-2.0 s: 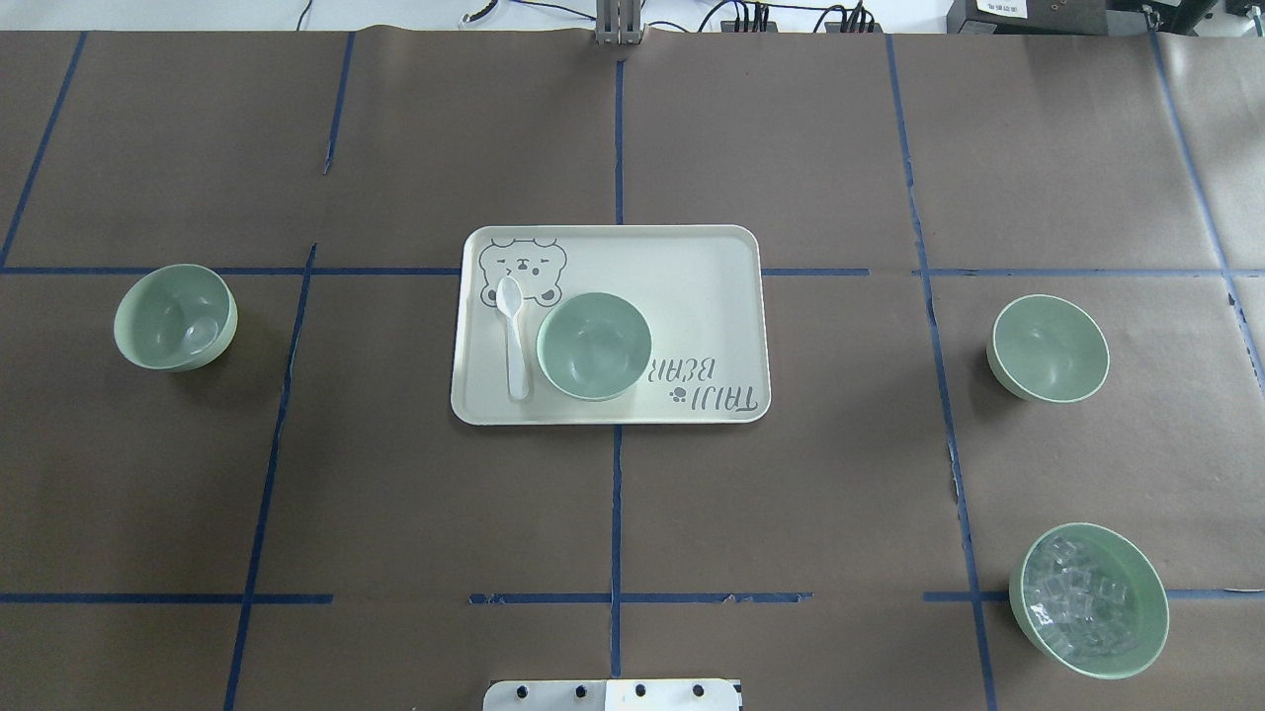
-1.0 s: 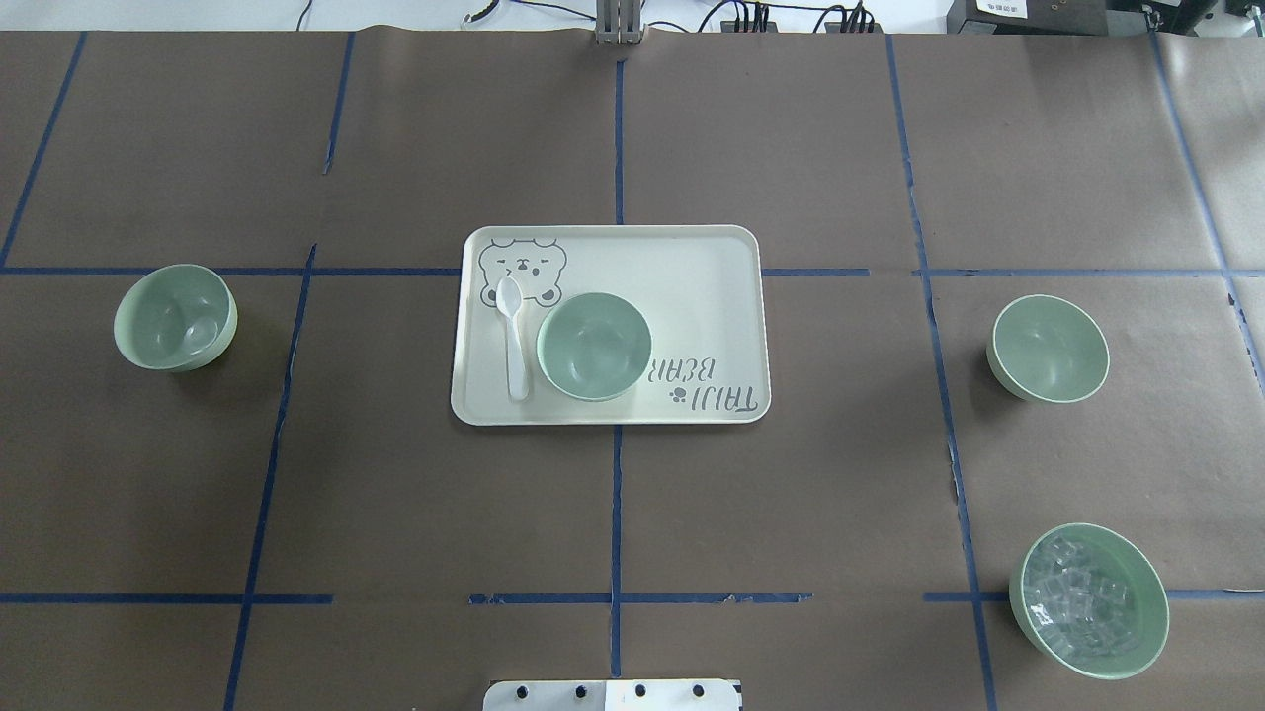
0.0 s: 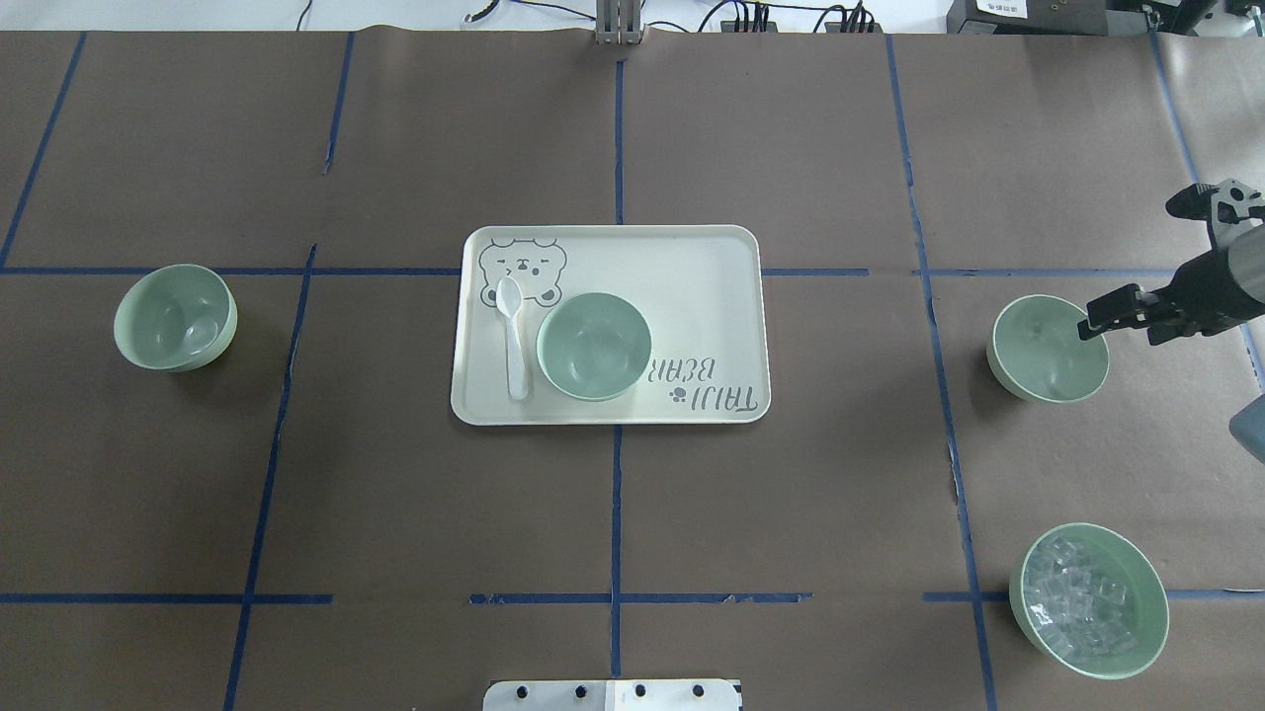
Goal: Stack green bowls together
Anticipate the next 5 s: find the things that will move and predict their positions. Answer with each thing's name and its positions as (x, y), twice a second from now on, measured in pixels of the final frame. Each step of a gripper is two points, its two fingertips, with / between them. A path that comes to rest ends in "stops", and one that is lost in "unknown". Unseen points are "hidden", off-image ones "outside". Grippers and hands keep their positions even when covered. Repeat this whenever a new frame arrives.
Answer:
empty green bowl: (1048, 350) (1024, 336) (1000, 322) (820, 298) (656, 297) (593, 314) (588, 330) (587, 327) (581, 322) (583, 329) (593, 340)
robot's right gripper: (1080, 333)/(1145, 337) (1060, 345)/(1105, 347) (1059, 335)/(1062, 335) (880, 304)/(883, 305) (702, 317)/(705, 318) (640, 341)/(644, 342) (640, 347)/(643, 348) (641, 339)/(644, 340) (634, 336)/(637, 337) (635, 338)/(638, 339) (613, 327)/(666, 342)

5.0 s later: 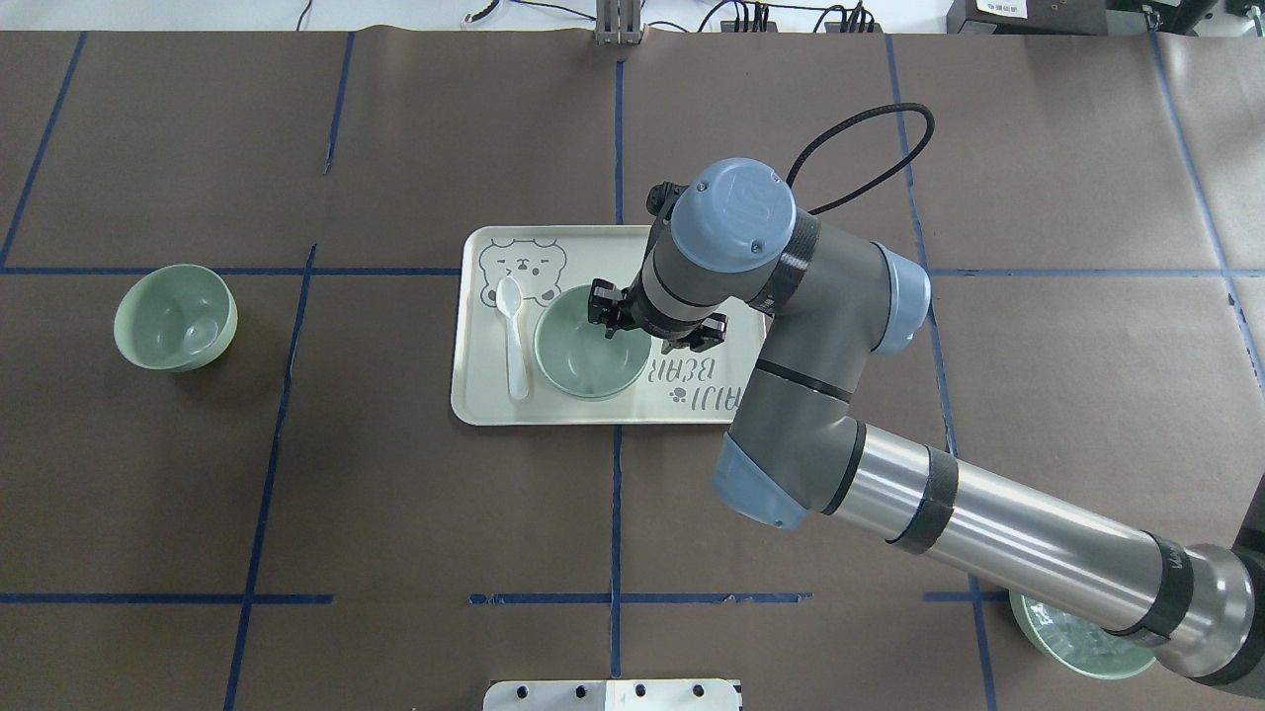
empty green bowl: (176, 318) (176, 318) (176, 318) (176, 318) (180, 316) (314, 252) (553, 284) (595, 317) stops
robot's left gripper: outside outside/(58, 289) (63, 321)/(133, 327) (93, 333)/(158, 338) (132, 339)/(151, 340) (255, 271)/(259, 271) (498, 309)/(502, 308) (544, 342)/(548, 341) stops
robot's right gripper: (615, 329)/(663, 342) (699, 282)/(772, 307) (799, 280)/(872, 295) (807, 280)/(880, 294) (806, 279)/(880, 293) (825, 273)/(899, 289) (875, 272)/(949, 284) (886, 275)/(960, 285) stops

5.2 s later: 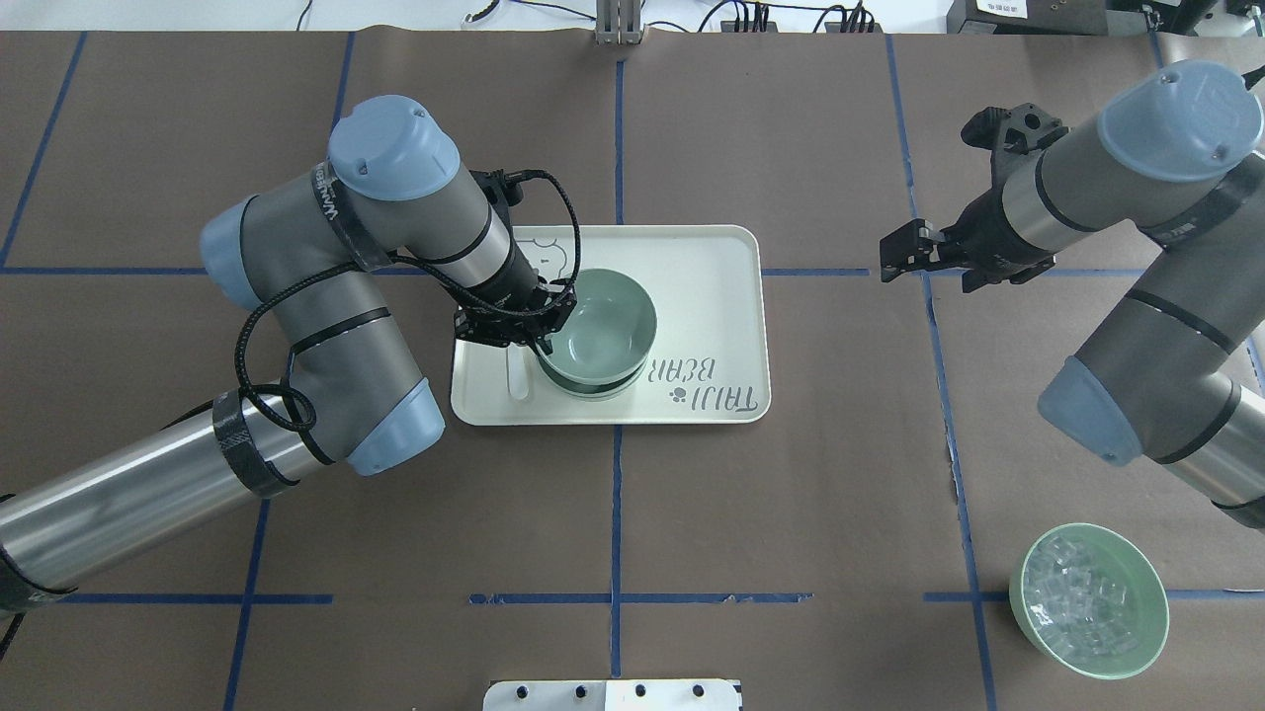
robot's left gripper: (544, 348)/(548, 347) (529, 346)/(563, 337) (452, 323)/(526, 306) (219, 273)/(293, 279) outside outside outside outside outside outside outside
robot's right gripper: (886, 274)/(960, 284) (886, 273)/(960, 282) (913, 258)/(988, 269) (1112, 210)/(1184, 213) outside outside outside outside outside outside outside

